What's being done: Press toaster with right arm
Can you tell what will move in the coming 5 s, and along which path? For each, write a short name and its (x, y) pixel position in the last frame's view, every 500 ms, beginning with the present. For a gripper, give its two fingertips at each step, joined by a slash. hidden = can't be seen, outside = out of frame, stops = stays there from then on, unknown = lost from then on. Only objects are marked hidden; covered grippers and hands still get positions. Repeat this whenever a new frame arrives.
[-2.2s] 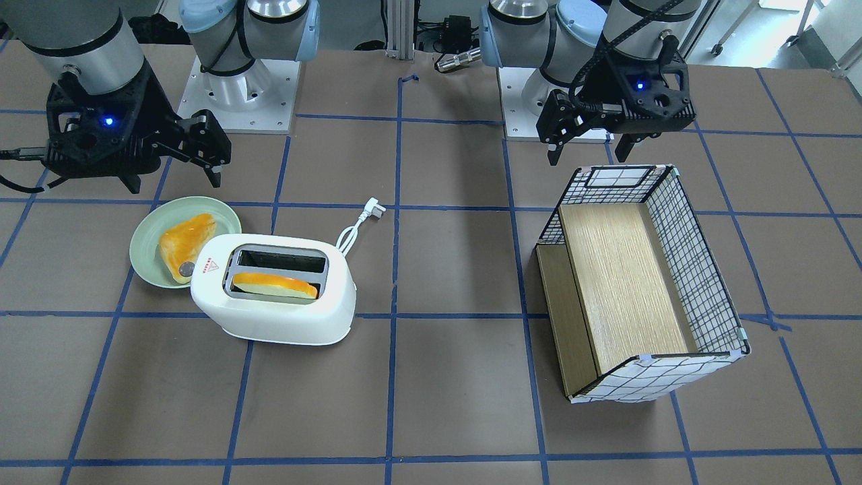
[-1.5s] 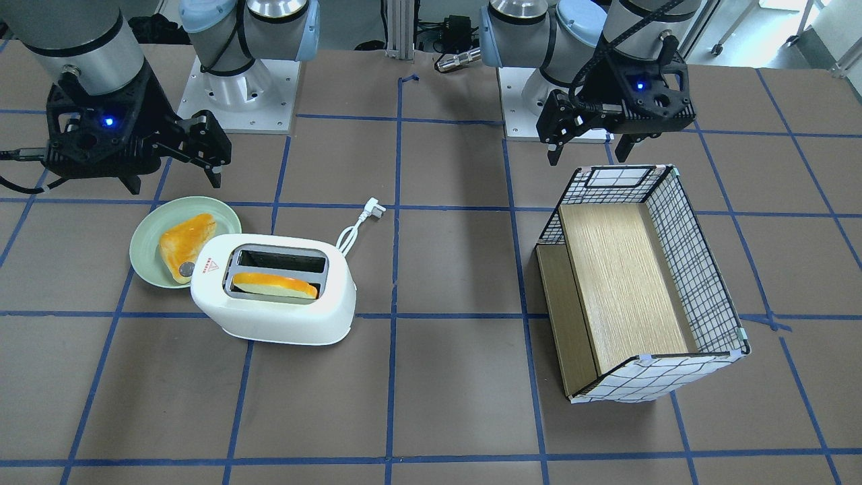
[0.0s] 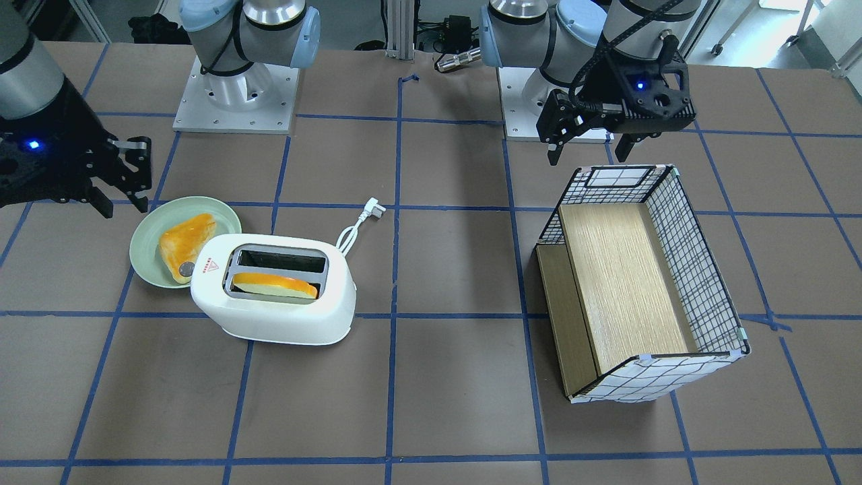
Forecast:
robot's right gripper: (153, 203)/(105, 211) (121, 229)/(120, 229) (155, 254)/(155, 254) (171, 262)/(171, 262) (175, 257)/(175, 257) (164, 257)/(163, 257) (174, 257)/(174, 257) (179, 263)/(179, 263) (187, 264)/(187, 264) (189, 267)/(189, 267) (193, 270)/(193, 270)

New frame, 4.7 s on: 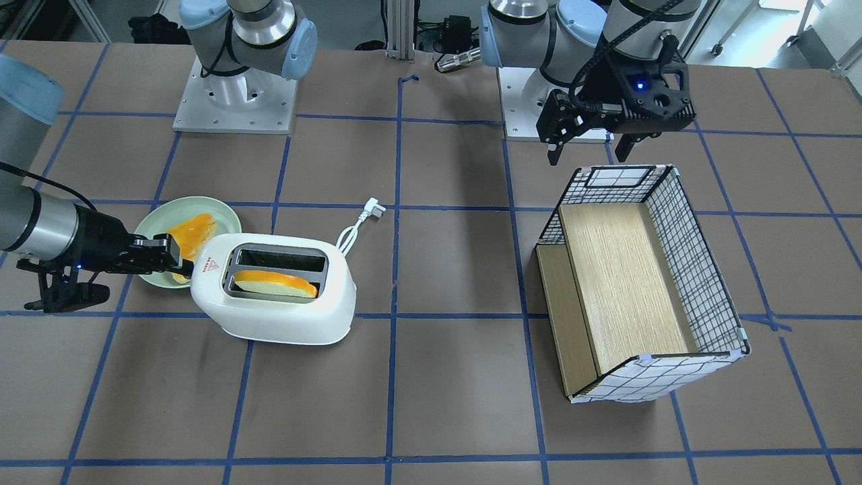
robot's right gripper: (191, 269)/(191, 269) (195, 271)/(195, 271) (200, 274)/(200, 274) (202, 275)/(202, 275) (205, 276)/(204, 276) (196, 275)/(196, 275) (170, 270)/(169, 270) (148, 243)/(142, 243) (129, 207)/(101, 207) (172, 196)/(105, 189) (238, 193)/(169, 188)

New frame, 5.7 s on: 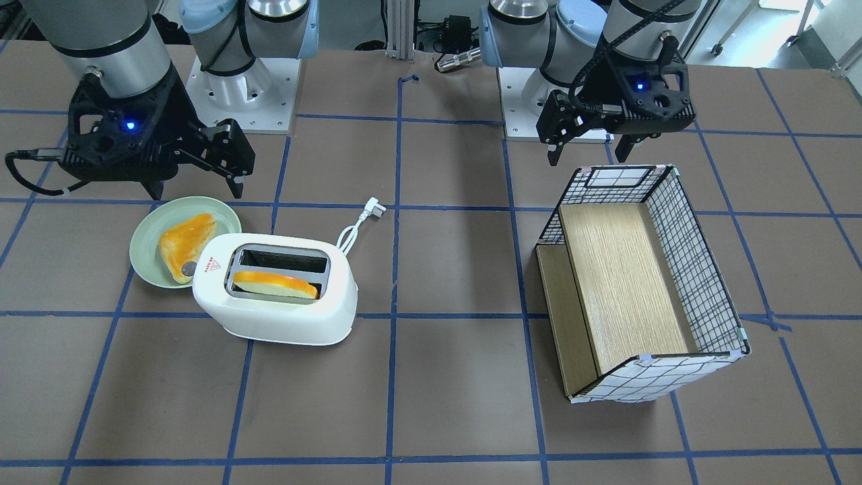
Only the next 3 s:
robot's right gripper: (240, 193)/(167, 195) (225, 184)/(150, 180) (239, 185)/(167, 183) (233, 186)/(161, 183) (222, 188)/(150, 185) (207, 190)/(135, 184) (207, 190)/(134, 184)

